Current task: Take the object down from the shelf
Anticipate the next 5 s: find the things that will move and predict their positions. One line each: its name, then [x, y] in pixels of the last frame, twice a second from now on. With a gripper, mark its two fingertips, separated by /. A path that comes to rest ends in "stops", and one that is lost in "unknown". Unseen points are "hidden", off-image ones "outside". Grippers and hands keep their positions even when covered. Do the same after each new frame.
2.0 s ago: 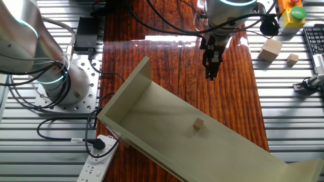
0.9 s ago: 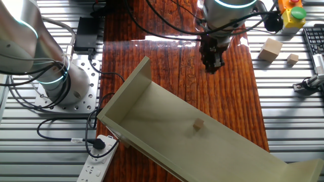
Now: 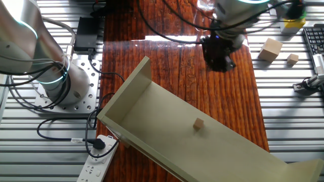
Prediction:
gripper: [210, 71]/[210, 71] [211, 83]/[211, 83] [209, 91]/[209, 91] [210, 91]/[210, 91] [210, 91]/[210, 91] [210, 91]/[210, 91] [210, 102]/[212, 102] [201, 117]/[214, 124] [198, 120]/[213, 128] [196, 120]/[211, 127] [196, 117]/[210, 125]

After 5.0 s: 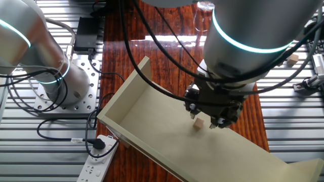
small wooden cube: [198, 124] [198, 124] [202, 120] [210, 108] [211, 96] [209, 100] [202, 98] [202, 98] [202, 98] [201, 97] [200, 95]
gripper: [196, 117]/[210, 125] [194, 120]/[208, 127] [199, 121]/[205, 124] [208, 108]/[213, 111] [210, 95]/[214, 98] [206, 99]/[209, 103] [201, 97]/[204, 100] [201, 97]/[204, 101] [201, 97]/[205, 100] [201, 93]/[204, 96] [198, 92]/[201, 95]

